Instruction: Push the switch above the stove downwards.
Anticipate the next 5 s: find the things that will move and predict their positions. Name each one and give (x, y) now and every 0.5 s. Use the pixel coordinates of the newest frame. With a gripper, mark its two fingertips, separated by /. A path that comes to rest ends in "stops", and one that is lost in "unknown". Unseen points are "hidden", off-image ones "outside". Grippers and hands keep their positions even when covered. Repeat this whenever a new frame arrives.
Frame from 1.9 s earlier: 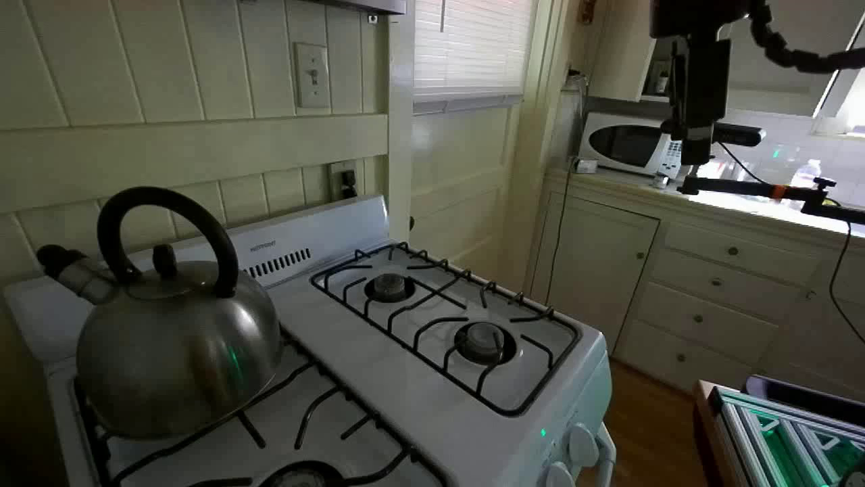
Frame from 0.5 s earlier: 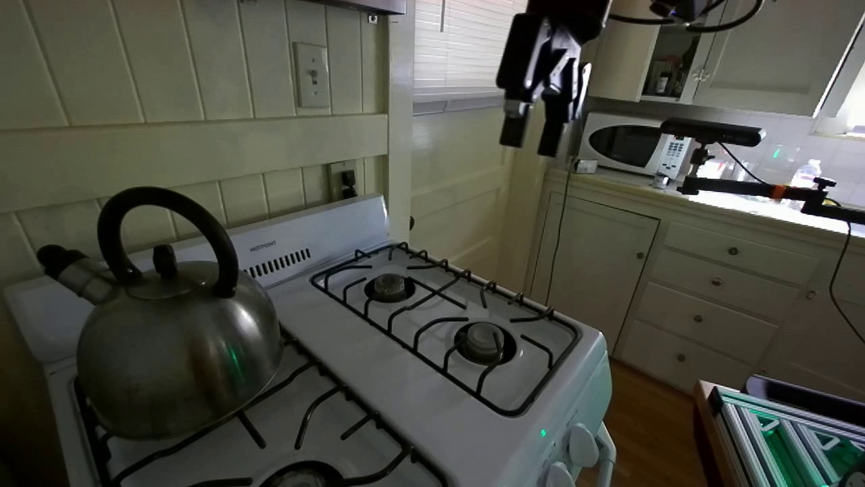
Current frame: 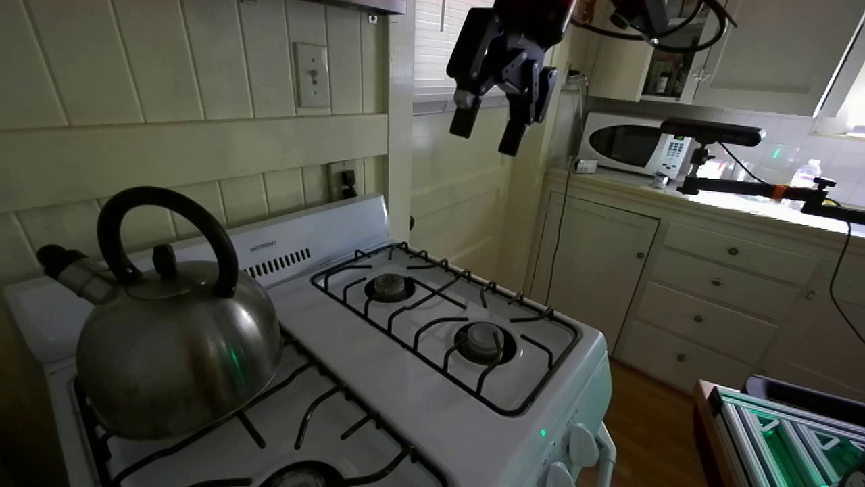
gripper: (506, 155)/(463, 140) (506, 153)/(461, 137) (466, 144)/(410, 118) (414, 119)/(361, 85) (399, 118)/(346, 85) (413, 114)/(361, 91) (430, 90)/(384, 87) (408, 87)/(366, 91) (386, 89)/(346, 95) (384, 88)/(344, 92) (376, 72)/(335, 73)

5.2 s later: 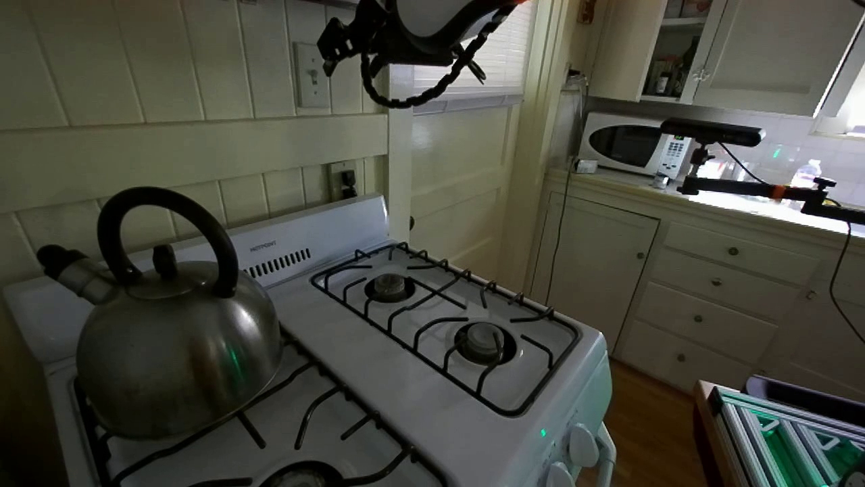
gripper: (370, 73)/(329, 72) (356, 66)/(315, 65) (344, 66)/(316, 66) (325, 66)/(319, 66) (314, 67)/(314, 67) (314, 64)/(313, 64) (316, 67)/(316, 67) (322, 75)/(322, 75) (320, 64)/(320, 64) stops

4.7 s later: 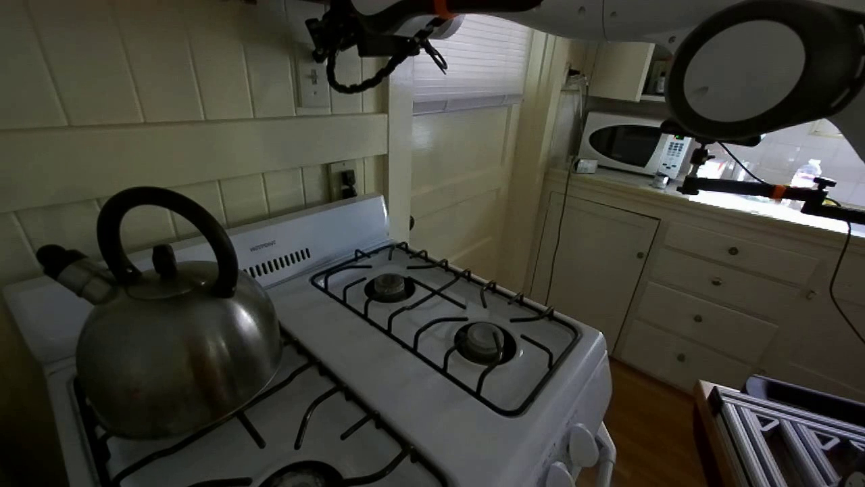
gripper: (318, 59)/(318, 59) (318, 59)/(317, 59) (304, 72)/(304, 72) (303, 75)/(303, 75) (304, 74)/(303, 74) (304, 73)/(304, 73) (306, 72)/(305, 72) (308, 71)/(307, 71) (314, 68)/(313, 68) (316, 68)/(315, 68) (339, 90)/(339, 90)

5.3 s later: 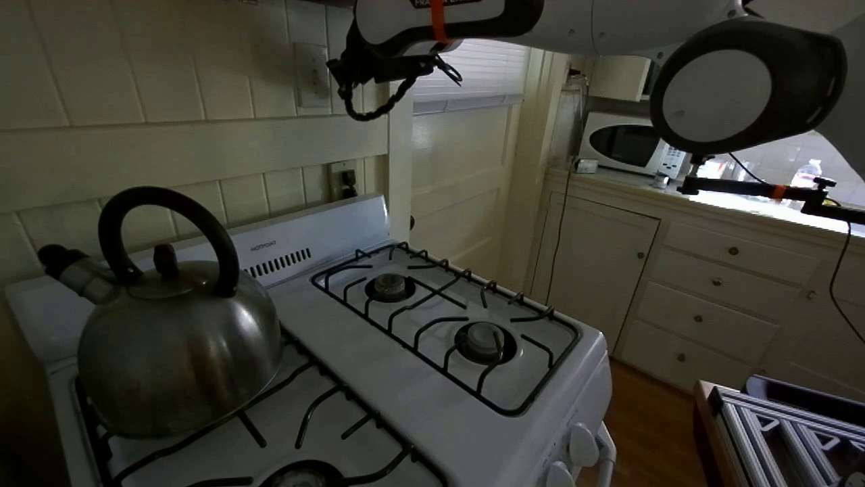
gripper: (344, 95)/(344, 95) (350, 90)/(347, 91) (363, 75)/(342, 81) (365, 64)/(333, 71) (368, 54)/(333, 58) (379, 70)/(343, 73) (395, 85)/(358, 87) (420, 101)/(382, 103) (442, 111)/(403, 114) (459, 124)/(421, 128) (477, 136)/(440, 143)

